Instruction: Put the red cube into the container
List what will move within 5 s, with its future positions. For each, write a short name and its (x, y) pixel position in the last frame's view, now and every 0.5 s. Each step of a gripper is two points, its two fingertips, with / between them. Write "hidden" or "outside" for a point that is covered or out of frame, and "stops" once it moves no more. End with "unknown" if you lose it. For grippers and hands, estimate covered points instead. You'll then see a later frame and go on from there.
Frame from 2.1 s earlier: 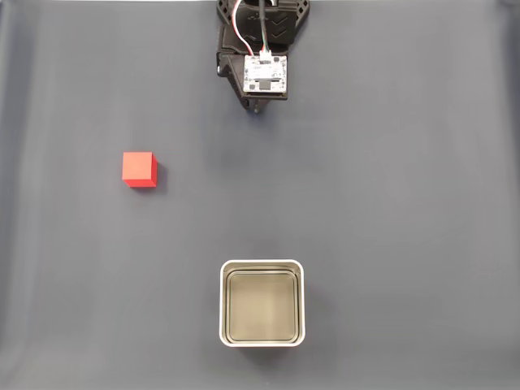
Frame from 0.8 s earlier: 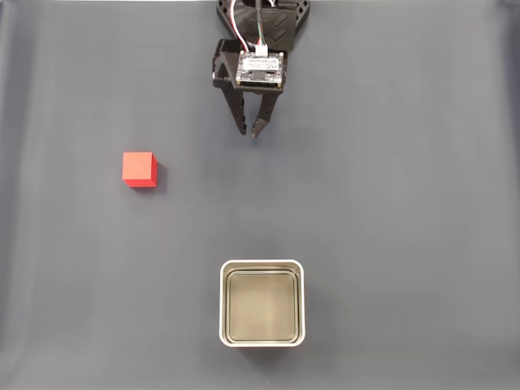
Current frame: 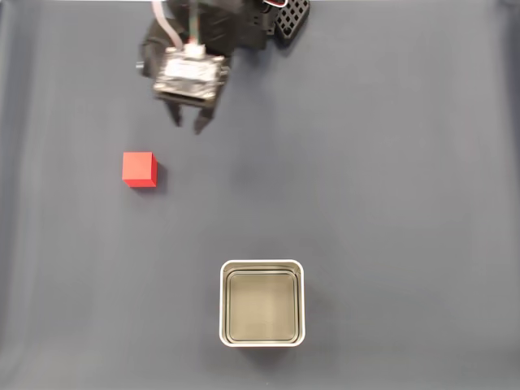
red cube: (140, 169) (140, 169) (140, 169) (140, 169) (140, 169) (140, 169) (140, 168) (162, 194) (206, 265) (251, 297) (257, 297)
gripper: (179, 125)/(186, 127) (116, 130)/(161, 146) (108, 156)/(165, 173) (116, 166)/(169, 182) (118, 170)/(171, 186) (126, 174)/(160, 185) (132, 174)/(150, 179) (146, 195)/(165, 201) (185, 278)/(210, 281) (235, 304)/(259, 305) (245, 300)/(268, 301)

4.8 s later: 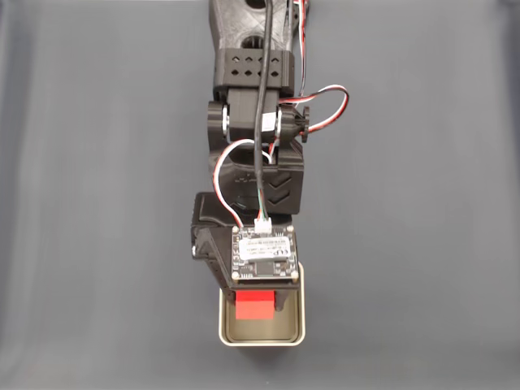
gripper: (239, 302)/(263, 304) (245, 300)/(268, 301) (245, 300)/(273, 302) (245, 299)/(314, 307) (243, 300)/(321, 309) (243, 303)/(275, 307) (246, 222)/(246, 222) (255, 163)/(255, 163) (253, 146)/(254, 146) (253, 118)/(253, 118) (251, 102)/(251, 102)

